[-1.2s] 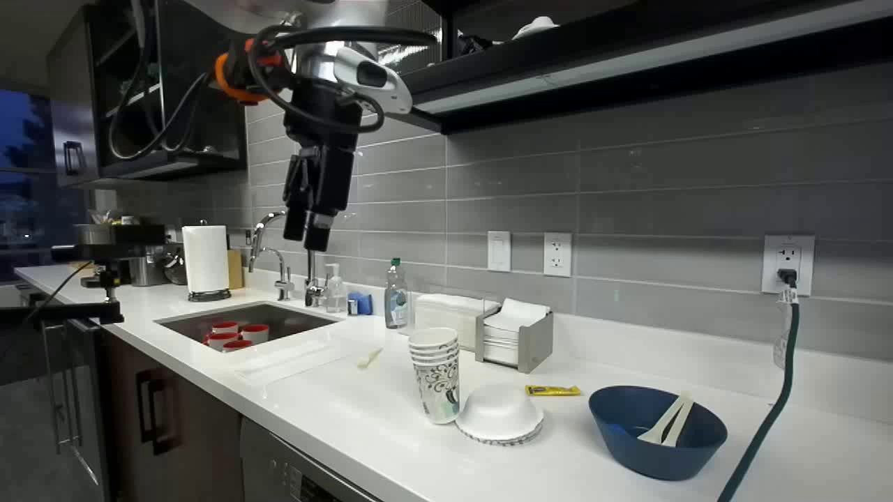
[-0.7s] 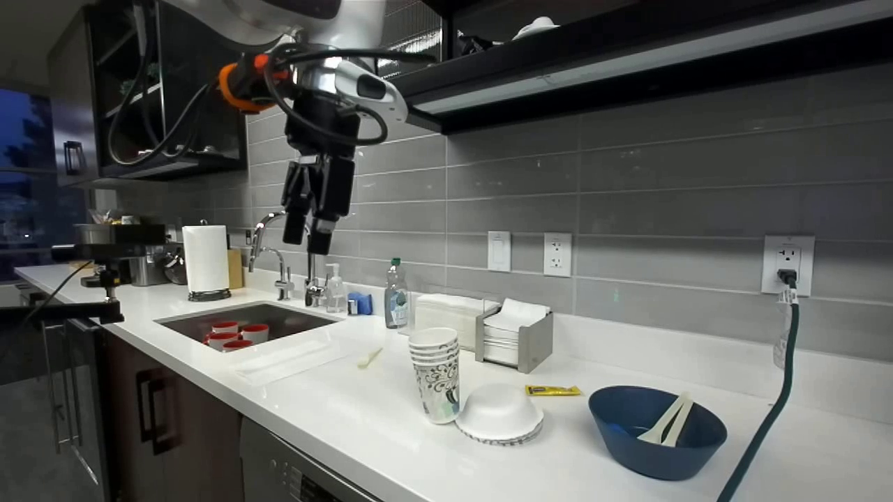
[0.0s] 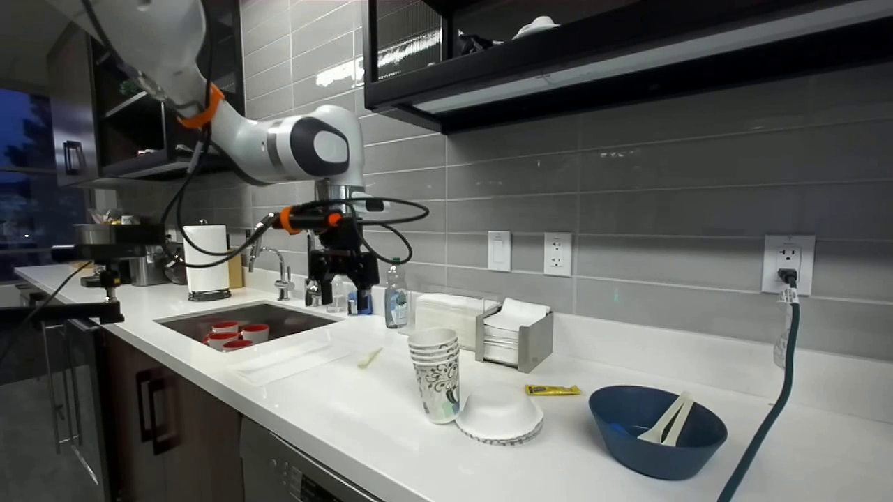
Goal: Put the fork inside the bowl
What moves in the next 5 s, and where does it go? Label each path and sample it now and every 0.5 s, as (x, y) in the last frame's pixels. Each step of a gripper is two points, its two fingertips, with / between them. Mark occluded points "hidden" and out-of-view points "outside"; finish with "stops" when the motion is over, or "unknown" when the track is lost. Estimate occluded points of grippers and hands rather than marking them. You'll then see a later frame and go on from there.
cream plastic fork: (370, 358) (370, 358) (370, 358) (370, 358) (370, 358) (370, 358) (372, 350) (383, 331) (421, 318) (459, 304) (543, 312)
gripper: (363, 308)/(330, 303) (363, 322)/(330, 317) (364, 337)/(332, 332) (371, 350)/(344, 346) (375, 351)/(355, 348) (376, 353)/(358, 351) (375, 358)/(367, 357) (386, 329)/(382, 329) (416, 304)/(412, 303) (436, 300)/(433, 299) (548, 308)/(544, 307)

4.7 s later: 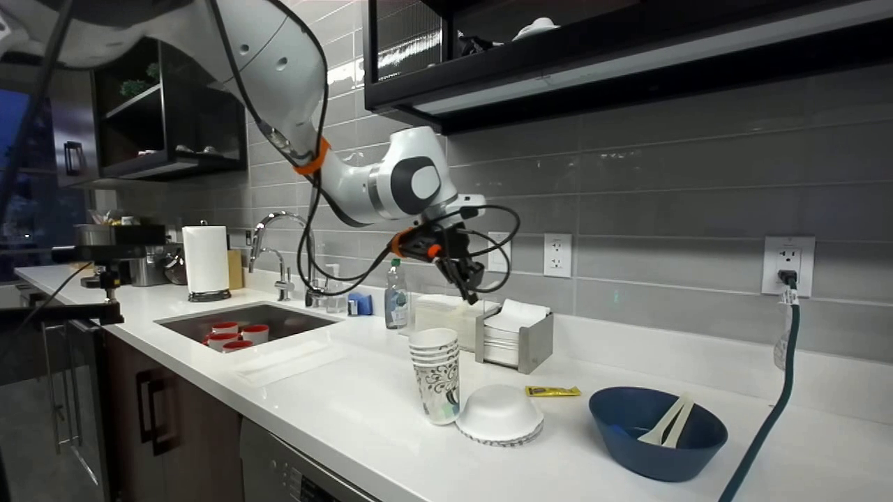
cream plastic fork: (472, 300) (574, 319) (598, 351) (616, 362) (633, 371) (649, 376) (655, 388) (664, 406) (667, 417) stops
gripper: (472, 301)/(468, 300) (582, 321)/(578, 319) (608, 366)/(604, 364) (618, 363)/(613, 361) (618, 371)/(612, 368) (660, 382)/(652, 379) (654, 383)/(646, 380) (672, 405)/(665, 402) (675, 421)/(660, 414) (646, 382)/(604, 365) (574, 353)/(522, 330)

